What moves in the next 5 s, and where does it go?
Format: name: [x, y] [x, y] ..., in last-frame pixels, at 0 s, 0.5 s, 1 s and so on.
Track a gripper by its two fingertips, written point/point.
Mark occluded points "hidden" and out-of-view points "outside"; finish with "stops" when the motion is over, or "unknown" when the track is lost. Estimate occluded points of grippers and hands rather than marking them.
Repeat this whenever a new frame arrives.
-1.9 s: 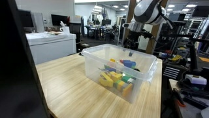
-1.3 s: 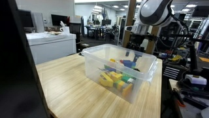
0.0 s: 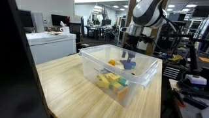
large blue block: [127, 64] [127, 64] [127, 63] [121, 54] [115, 43] [114, 57] [112, 78] [112, 83] stops
gripper: [123, 58]/[128, 63] [123, 61]/[128, 66] [125, 62]/[128, 65] [122, 54]/[123, 57] [113, 39]/[114, 40] [116, 44]/[118, 45] [116, 40]/[119, 40] [118, 35]/[116, 35] [124, 48]/[121, 49] [125, 54]/[122, 56] [126, 60]/[123, 63]

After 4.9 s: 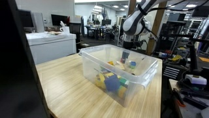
red and white block: [124, 61] [123, 60] [119, 51] [111, 38] [115, 41] [117, 50] [113, 60] [109, 71] [108, 73] stops
gripper: [126, 60]/[123, 63] [124, 61]/[122, 62] [119, 52]/[118, 53] [108, 38]/[107, 38] [115, 46]/[115, 45] [118, 46]/[118, 45] [114, 33]/[113, 30] [118, 38]/[115, 37] [123, 51]/[118, 51] [123, 56]/[117, 56] [125, 62]/[119, 62]

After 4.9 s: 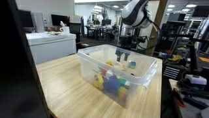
cream and yellow block: [119, 64] [120, 65] [120, 64] [117, 58] [105, 39] [110, 47] [111, 58] [109, 64] stops
gripper: [125, 61]/[118, 62] [123, 64]/[117, 65] [119, 64]/[116, 64] [118, 58]/[115, 58] [105, 38]/[102, 36] [108, 44]/[106, 42] [115, 53]/[112, 49] [112, 37]/[108, 31] [120, 45]/[116, 43] [128, 57]/[126, 59] [132, 62]/[133, 65]

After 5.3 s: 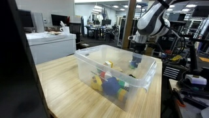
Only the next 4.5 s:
blue and green block: [132, 65] [132, 65] [132, 65] [130, 63] [123, 54] [112, 37] [109, 36] [108, 48] [106, 61] [105, 69]
gripper: [133, 63]/[135, 67] [132, 62]/[135, 67] [130, 63]/[133, 68] [129, 64]/[131, 68] [121, 54]/[121, 56] [108, 36]/[106, 35] [107, 38]/[106, 36] [109, 39]/[109, 37] [109, 33]/[108, 31] [109, 31]/[106, 29]

